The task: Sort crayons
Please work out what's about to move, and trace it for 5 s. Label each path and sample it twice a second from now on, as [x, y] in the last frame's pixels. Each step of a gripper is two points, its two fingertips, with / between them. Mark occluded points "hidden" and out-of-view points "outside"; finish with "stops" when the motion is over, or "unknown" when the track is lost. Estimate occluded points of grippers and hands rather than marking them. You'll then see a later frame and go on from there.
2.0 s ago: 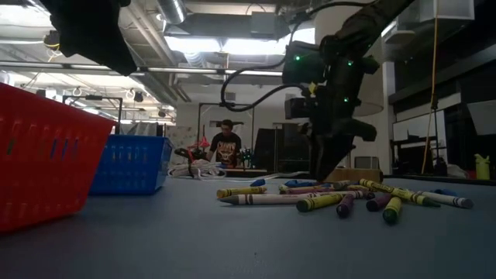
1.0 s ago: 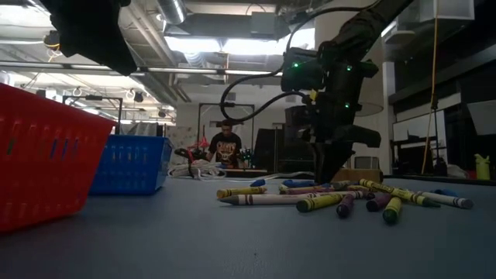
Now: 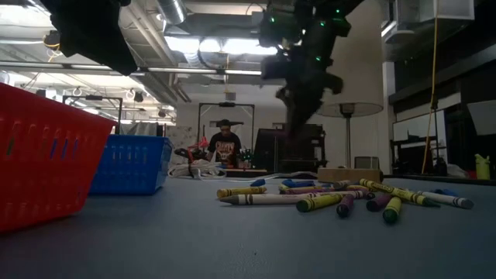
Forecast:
brown crayon: [291, 138] [236, 120] [180, 101] [160, 102] [146, 109] [143, 111] hidden hidden hidden hidden hidden
robot's left gripper: [132, 75]/[136, 70] [133, 75]/[136, 70] [136, 72]/[140, 67] [136, 72]/[140, 67] [137, 72]/[141, 67] [137, 72]/[141, 67] [141, 70]/[145, 64] [197, 54]/[202, 44] [244, 92]/[249, 79] [278, 94]/[284, 84] [263, 152]/[270, 150]
robot's right gripper: [287, 132]/[286, 132] [221, 101]/[221, 101] [175, 93]/[176, 93] [160, 95]/[161, 94] [146, 103]/[147, 103] [144, 108]/[147, 108] [150, 99]/[154, 99] [228, 66]/[228, 66] [308, 51]/[305, 54] [347, 78]/[343, 81] [376, 119]/[372, 121]

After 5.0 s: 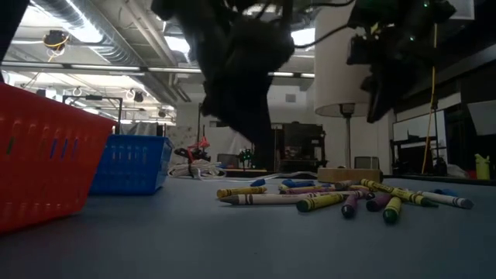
yellow crayon: [242, 191] [242, 191] [242, 191] [242, 191] [241, 191] [241, 191] [242, 176] [224, 127] [166, 83] [107, 121] [120, 184]
robot's left gripper: [264, 148]/[271, 145] [258, 176]/[265, 176] [254, 197]/[262, 197] [251, 201]/[259, 202] [253, 202]/[257, 202] [254, 202]/[255, 202] [255, 185]/[256, 185] [251, 121]/[251, 121] [175, 88]/[175, 87] [129, 126]/[132, 126] [149, 130]/[156, 129]
robot's right gripper: [374, 117]/[371, 119] [375, 125]/[371, 127] [372, 124]/[368, 126] [372, 124]/[368, 126] [367, 122]/[364, 124] [364, 120]/[360, 122] [364, 120]/[360, 122] [363, 120]/[360, 122] [360, 118]/[357, 121] stops

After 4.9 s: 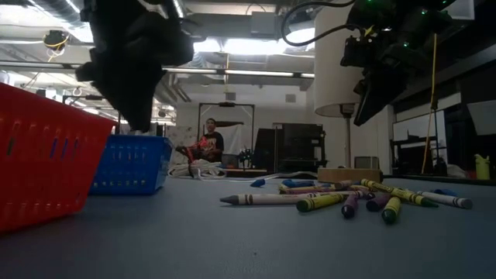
yellow-green crayon: [395, 191] [395, 191] [395, 191] [395, 191] [395, 191] [395, 191] [396, 191] [397, 190] [389, 182] [353, 145] [318, 107]
robot's left gripper: [141, 132]/[148, 131] [163, 127]/[171, 124] [157, 125]/[163, 122] [156, 125]/[162, 122] [157, 124]/[163, 122] [157, 124]/[163, 122] [157, 124]/[163, 122] [159, 123]/[163, 121] [173, 117]/[177, 114] [234, 84]/[234, 81] [265, 65]/[266, 60]
robot's right gripper: [360, 118]/[357, 120] [369, 123]/[369, 126] [383, 130]/[387, 134] [385, 154]/[391, 156] [383, 185]/[391, 185] [383, 189]/[392, 189] [384, 189]/[394, 190] [386, 187]/[387, 187] [387, 184]/[387, 184] [342, 135]/[343, 135] [299, 93]/[299, 93]

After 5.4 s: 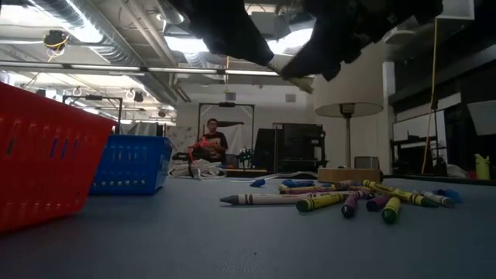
yellow-green crayon: [289, 77] [288, 75] [286, 74] [285, 73] [280, 80] [273, 82] [215, 79] [27, 81] [0, 84] hidden hidden
robot's left gripper: [269, 62]/[272, 56] [258, 73]/[268, 64] [267, 67]/[278, 55] [268, 69]/[277, 60] [272, 65]/[274, 63] [271, 66]/[272, 65] [220, 57]/[221, 55] [35, 74]/[36, 74] [4, 68]/[4, 66] [57, 77]/[59, 74] [92, 71]/[94, 64]
robot's right gripper: [281, 69]/[281, 70] [279, 66]/[279, 67] [277, 63]/[277, 64] [277, 63]/[277, 64] [277, 64]/[277, 65] [278, 63]/[278, 66] [297, 88]/[295, 93] [303, 95]/[301, 99] [303, 95]/[301, 99] [314, 107]/[311, 110] [382, 149]/[373, 147]

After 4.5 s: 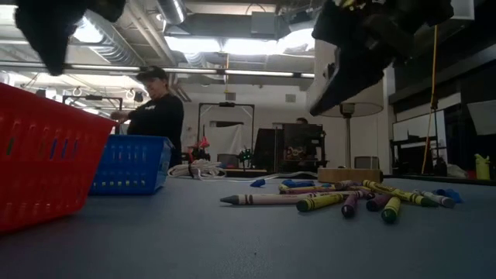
dark crayon with pale wrapper: [409, 193] [409, 193] [409, 193] [409, 193] [409, 193] [409, 193] [409, 193] [401, 192] [380, 167] [320, 105] [194, 78]
green crayon with yellow wrapper: [400, 194] [400, 194] [400, 194] [400, 194] [400, 194] [400, 194] [400, 194] [379, 192] [373, 191] stops
mauve crayon: [380, 202] [380, 202] [380, 202] [380, 202] [380, 202] [380, 202] [380, 202] [364, 202] stops
robot's left gripper: [57, 77]/[59, 74] [92, 71]/[94, 64] [92, 70]/[95, 63] [98, 71]/[100, 64] [100, 71]/[103, 65] [100, 71]/[103, 64] [100, 71]/[103, 64] [101, 71]/[103, 64] [101, 71]/[104, 64] [103, 70]/[107, 63] [107, 69]/[110, 62]
robot's right gripper: [314, 107]/[311, 110] [382, 149]/[373, 147] [412, 171]/[398, 169] [419, 184]/[403, 181] [426, 195]/[409, 191] [426, 196]/[407, 191] [425, 196]/[408, 191] [418, 194]/[415, 193] [403, 172]/[400, 172] [347, 98]/[345, 99] outside

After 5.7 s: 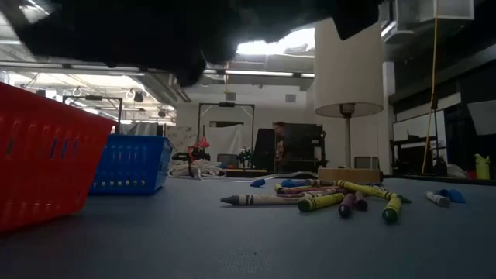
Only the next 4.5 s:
gray crayon with beige wrapper: [275, 199] [275, 199] [275, 199] [275, 199] [275, 199] [275, 199] [275, 199] [276, 199] [279, 196] [279, 177]
green crayon with yellow wrapper: [322, 201] [322, 201] [322, 201] [322, 201] [322, 201] [322, 201] [322, 201] [328, 203] [350, 207] [350, 207]
purple crayon: [346, 205] [346, 205] [346, 205] [346, 205] [346, 205] [346, 205] [346, 205] [350, 206] [362, 206] [363, 206]
mauve crayon: [360, 201] [360, 201] [360, 201] [360, 201] [360, 201] [360, 201] [360, 201] [363, 202] [371, 202] [372, 202]
robot's left gripper: [115, 68]/[117, 61] [117, 67]/[119, 60] [138, 59]/[141, 52] outside [252, 39]/[254, 28] [256, 117]/[257, 109] [261, 181]/[262, 179] [254, 201]/[255, 201] [251, 203]/[252, 203] [258, 151]/[258, 151]
robot's right gripper: [30, 26]/[33, 30] [21, 33]/[41, 51] [205, 50]/[196, 59] [374, 47]/[354, 52] [370, 100]/[360, 102] [350, 107]/[342, 109] stops

